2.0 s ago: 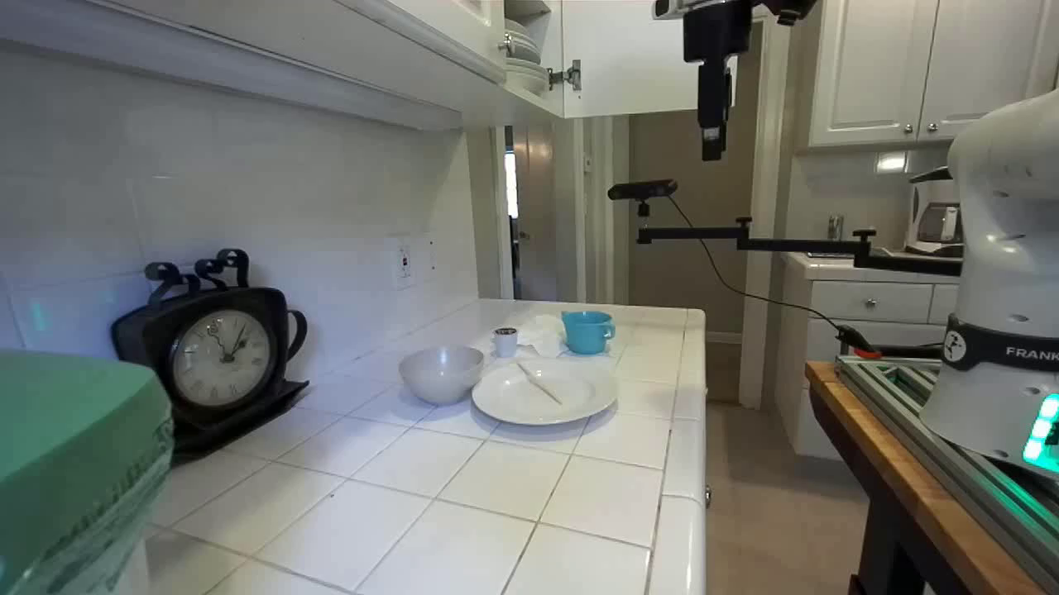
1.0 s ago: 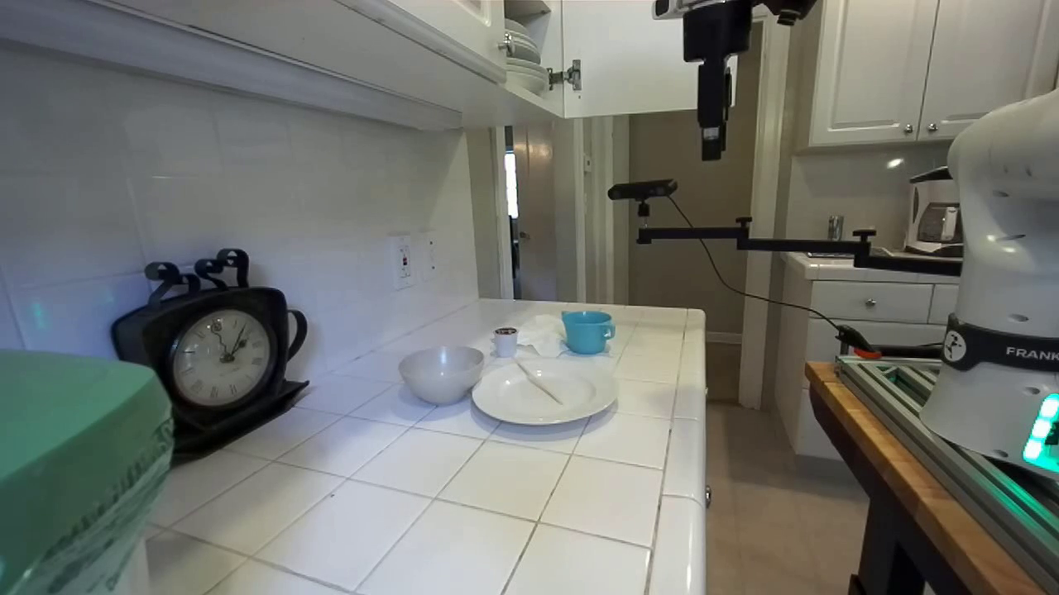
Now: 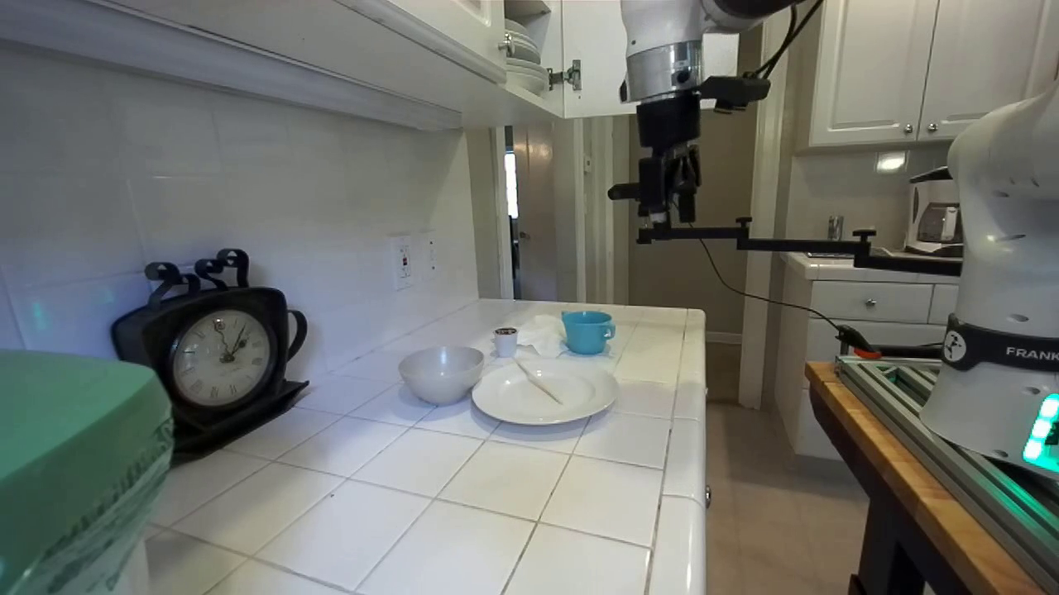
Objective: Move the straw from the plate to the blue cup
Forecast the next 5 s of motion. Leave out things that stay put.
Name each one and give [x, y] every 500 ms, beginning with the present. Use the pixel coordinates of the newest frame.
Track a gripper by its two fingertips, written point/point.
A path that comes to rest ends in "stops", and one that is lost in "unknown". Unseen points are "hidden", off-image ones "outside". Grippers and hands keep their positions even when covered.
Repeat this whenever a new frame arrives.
gripper: [686, 220]/[665, 237] [644, 270]/[608, 286] [594, 298]/[552, 310] [564, 317]/[521, 329] [558, 321]/[514, 334] [559, 323]/[515, 337] [546, 335]/[501, 348] [533, 344]/[488, 356] [520, 354]/[488, 363] [507, 360]/[495, 363] [502, 360]/[499, 361]

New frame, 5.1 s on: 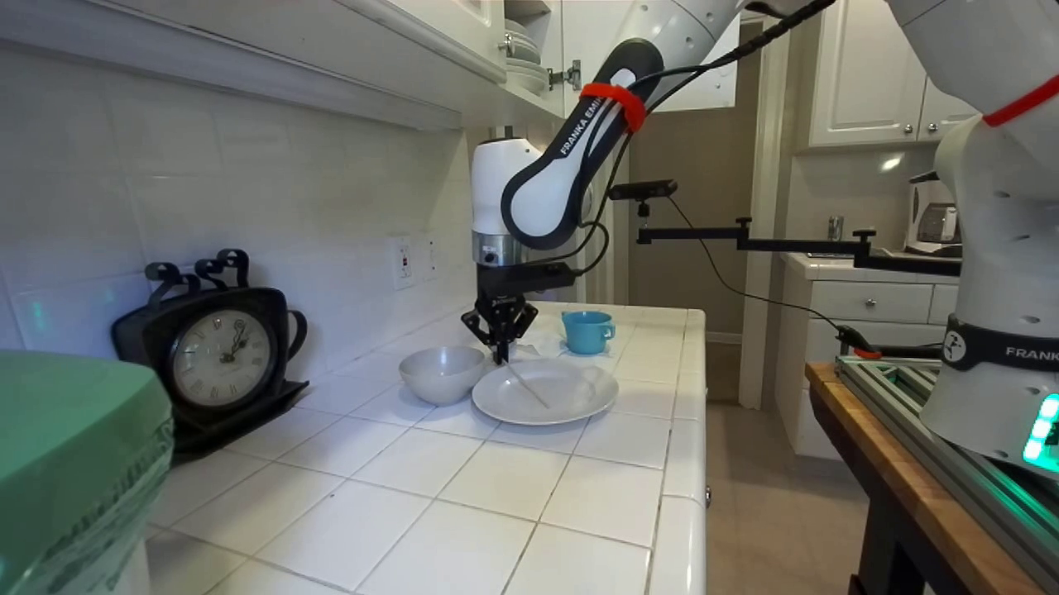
white straw: [525, 382] [533, 368] [541, 354] [551, 339] [571, 321] [580, 300] [586, 290] [591, 286] [597, 282] [593, 288] [587, 296]
gripper: [502, 360]/[499, 361] [503, 353]/[500, 354] [508, 337]/[505, 338] [532, 320]/[529, 321] [557, 303]/[554, 303] [575, 283]/[572, 284] [588, 262]/[585, 262] [602, 247]/[600, 248] [611, 253]/[608, 253] [607, 266]/[604, 266] [599, 275]/[597, 275]

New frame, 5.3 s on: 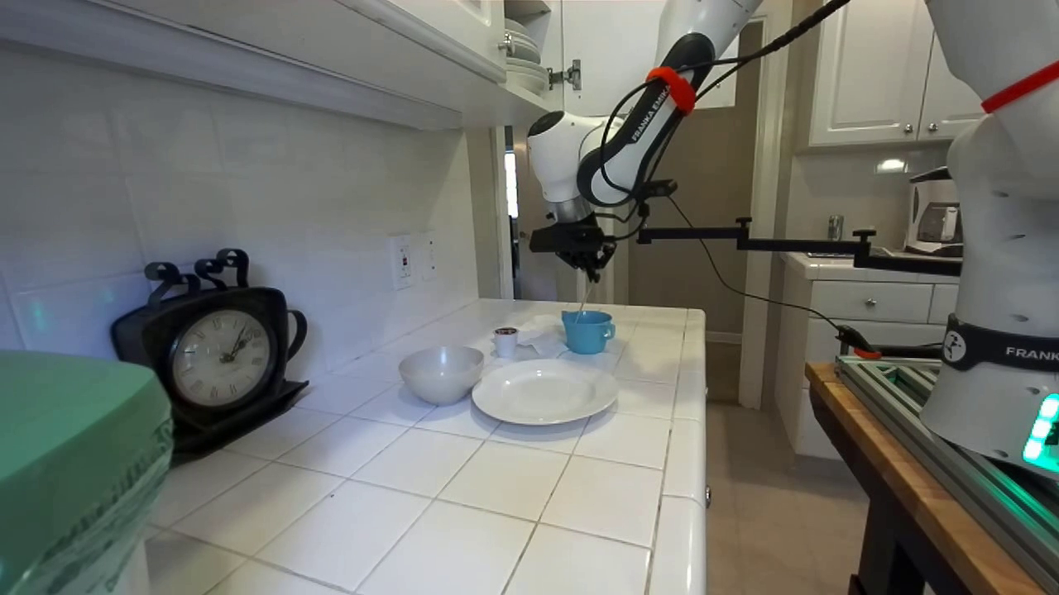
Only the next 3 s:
gripper: [596, 279]/[593, 279] [594, 282]/[592, 282] [596, 281]/[585, 282] [600, 266]/[566, 268] [611, 258]/[570, 264] [615, 251]/[574, 259] [619, 253]/[577, 257]

